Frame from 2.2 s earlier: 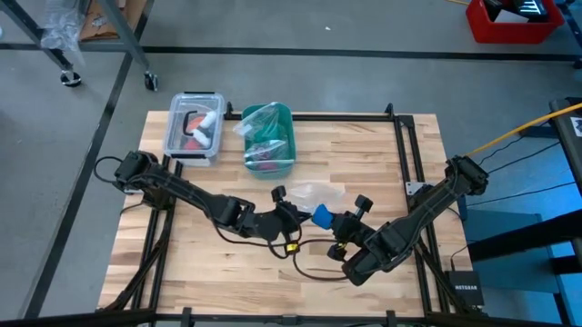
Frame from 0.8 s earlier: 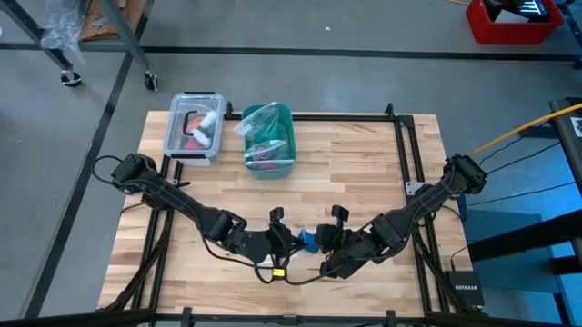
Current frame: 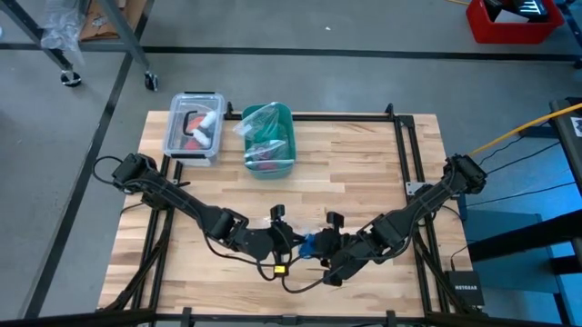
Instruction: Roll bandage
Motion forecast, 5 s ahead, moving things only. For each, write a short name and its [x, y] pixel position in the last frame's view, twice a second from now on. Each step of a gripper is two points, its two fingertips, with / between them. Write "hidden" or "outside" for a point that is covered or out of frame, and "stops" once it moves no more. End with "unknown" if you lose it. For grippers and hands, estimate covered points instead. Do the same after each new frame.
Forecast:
blue bandage roll: [307, 245] [313, 242] [315, 241] [320, 247] [319, 247] [322, 246] [325, 250] [327, 251] [329, 248] [329, 246] [324, 249]
clear plastic bag: [306, 240] [306, 233] [314, 239] [320, 245] [320, 246] [322, 245] [326, 246] [330, 244] [333, 239] [334, 236] [329, 240]
robot's left gripper: [307, 238]/[307, 238] [306, 247]/[306, 247] [310, 247]/[310, 247] [312, 244]/[312, 244] [312, 245]/[312, 245] [315, 245]/[315, 245] [315, 244]/[315, 245] [320, 229]/[321, 245] [315, 218]/[319, 235] [309, 229]/[313, 246] [310, 222]/[313, 234]
robot's right gripper: [310, 253]/[311, 243] [310, 244]/[312, 234] [317, 237]/[318, 226] [330, 259]/[328, 248] [325, 258]/[322, 247] [324, 252]/[322, 242] [323, 249]/[323, 248] [331, 240]/[331, 240] [333, 242]/[333, 242] [335, 236]/[335, 235] [332, 241]/[332, 241]

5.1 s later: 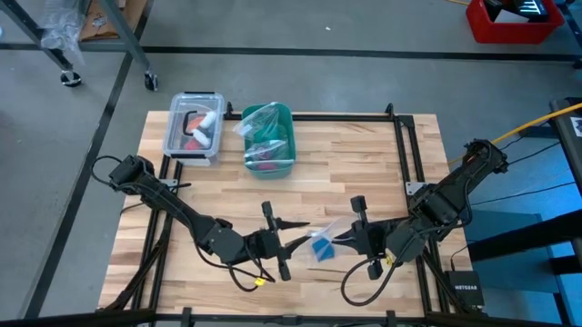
blue bandage roll: [323, 250] [321, 252] [319, 253] [318, 253] [318, 261] [308, 254] [297, 259] [296, 255] [298, 263] [296, 256] [294, 255]
clear plastic bag: [328, 241] [324, 243] [323, 243] [322, 244] [318, 251] [314, 248] [302, 255] [300, 253] [300, 258] [298, 255] [296, 254]
robot's left gripper: [310, 223]/[313, 233] [313, 232]/[313, 233] [315, 230]/[316, 236] [315, 234]/[315, 235] [309, 237]/[309, 237] [309, 238]/[309, 238] [306, 242]/[306, 242] [306, 249]/[306, 249] stops
robot's right gripper: [332, 241]/[332, 241] [331, 242]/[331, 241] [328, 244]/[328, 244] [327, 246]/[327, 246] [325, 246]/[325, 246] [321, 250]/[318, 240] [330, 273]/[324, 261] [314, 259]/[310, 247] [308, 254]/[305, 242] [308, 256]/[305, 244] [306, 252]/[305, 248]

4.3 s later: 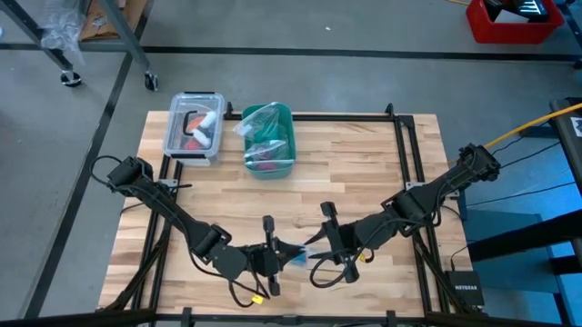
blue bandage roll: [297, 256] [295, 255] [293, 257] [297, 265] [302, 260] [306, 259] [300, 258] hidden hidden hidden [283, 272]

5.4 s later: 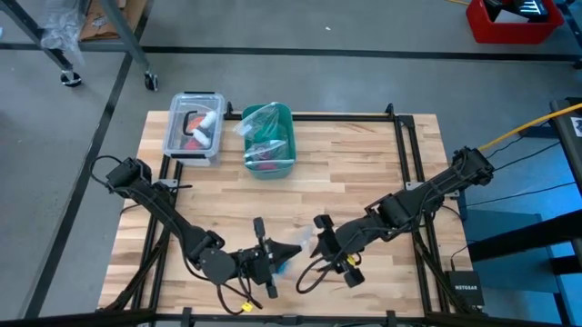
blue bandage roll: [280, 265] [276, 279] [272, 282] [274, 279] [277, 277] [277, 278] [277, 282] [281, 276] stops
clear plastic bag: [291, 253] [288, 263] [286, 266] [286, 268] stops
robot's left gripper: [301, 248]/[301, 248] [296, 260]/[296, 260] [294, 266]/[294, 266] [295, 264]/[295, 264] stops
robot's right gripper: [318, 271]/[311, 258] [315, 276]/[310, 267] [304, 267]/[300, 256] [300, 264]/[296, 253] [298, 262]/[295, 253] [300, 258]/[299, 254] [302, 256]/[301, 255] [304, 269]/[301, 261] [302, 265]/[298, 254] [299, 266]/[296, 258] [300, 263]/[298, 260]

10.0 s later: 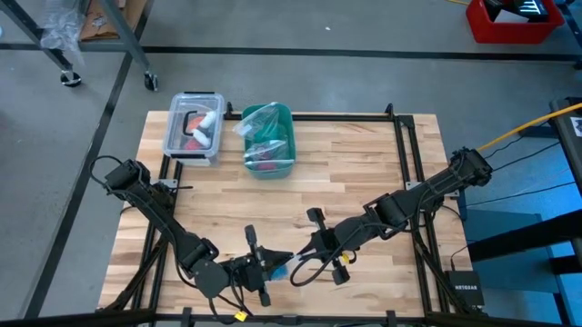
blue bandage roll: [278, 270] hidden hidden [276, 278] [273, 271] [268, 268] [280, 281] [281, 270] [316, 231] [337, 234] [318, 247]
clear plastic bag: [285, 267] [284, 271] [283, 270] [283, 271] [282, 269] [279, 266] [285, 275] [287, 263] [324, 225] [344, 223] [324, 236]
robot's left gripper: [292, 254]/[292, 254] [295, 263]/[295, 263] [297, 257]/[298, 263] [294, 255]/[294, 255] [290, 252]/[290, 252] [286, 246]/[286, 246] [283, 239]/[283, 239] [280, 236]/[283, 246] [245, 184]/[250, 194] [248, 176]/[252, 180] [303, 208]/[304, 214]
robot's right gripper: [302, 261]/[301, 260] [300, 263]/[299, 262] [297, 263]/[297, 261] [297, 263]/[296, 261] [297, 264]/[296, 262] [298, 265]/[297, 263] [301, 268]/[301, 267] [304, 261]/[303, 259] [354, 200]/[353, 199] [383, 186]/[382, 184] [342, 207]/[341, 206]

